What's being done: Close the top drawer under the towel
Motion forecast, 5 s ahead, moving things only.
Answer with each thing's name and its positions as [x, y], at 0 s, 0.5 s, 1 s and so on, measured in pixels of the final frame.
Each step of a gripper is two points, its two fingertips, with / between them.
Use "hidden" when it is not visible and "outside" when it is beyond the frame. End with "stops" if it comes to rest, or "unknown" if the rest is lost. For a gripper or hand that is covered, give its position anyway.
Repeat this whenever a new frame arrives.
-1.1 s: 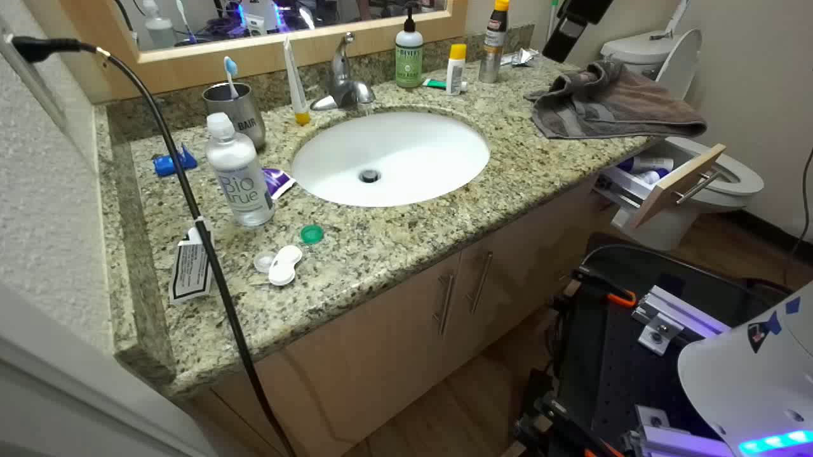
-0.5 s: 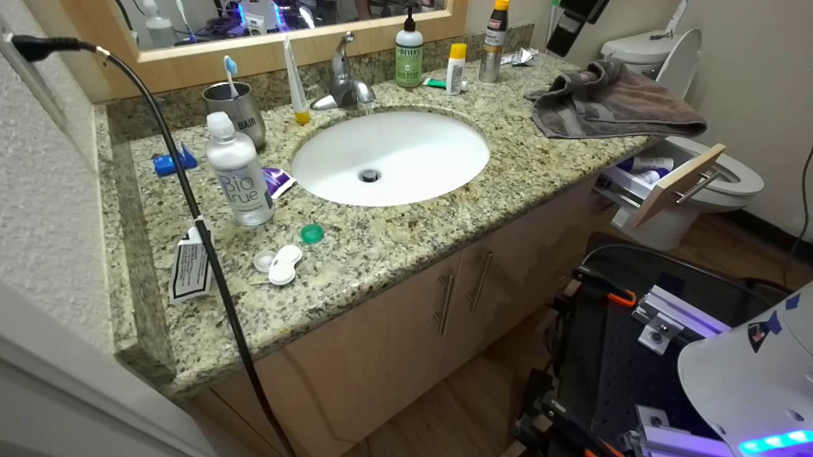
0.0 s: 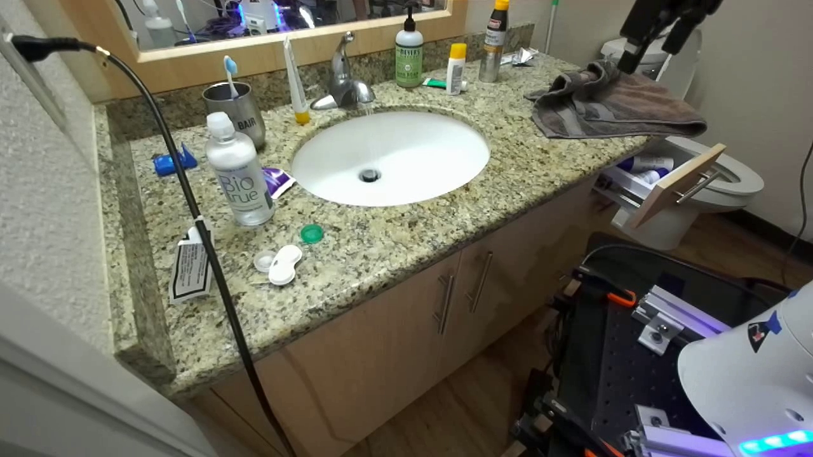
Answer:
wooden drawer with metal handle: [653, 179] [653, 179] [653, 179] [653, 179] [653, 179] [653, 179] [653, 179] [651, 178] [641, 176] [634, 175] [624, 172]
gripper: [665, 51]/[626, 70] [693, 72]/[647, 88] [732, 106]/[674, 117] [776, 173]/[710, 174] [763, 174]/[696, 171] [759, 206]/[697, 196] [758, 219]/[705, 206] [731, 209]/[685, 192] [701, 211]/[664, 191] [700, 236]/[674, 214] [657, 217]/[656, 198]

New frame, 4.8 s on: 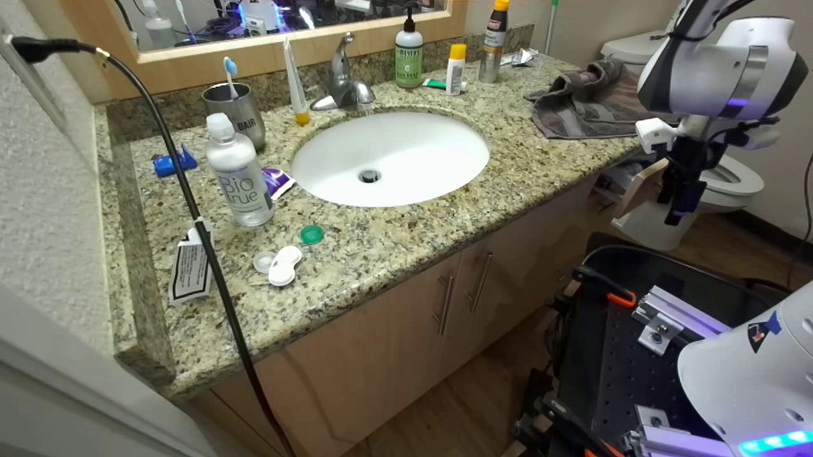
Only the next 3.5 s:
wooden drawer with metal handle: [633, 175] [613, 169] [608, 166] [608, 166] [608, 166] [608, 166] [601, 164] [600, 164]
gripper: [672, 224]/[662, 203] [646, 206]/[652, 188] [642, 198]/[651, 181] [646, 200]/[654, 183] [670, 213]/[678, 195] [637, 212]/[650, 195] [615, 202]/[636, 187] [620, 197]/[635, 180]

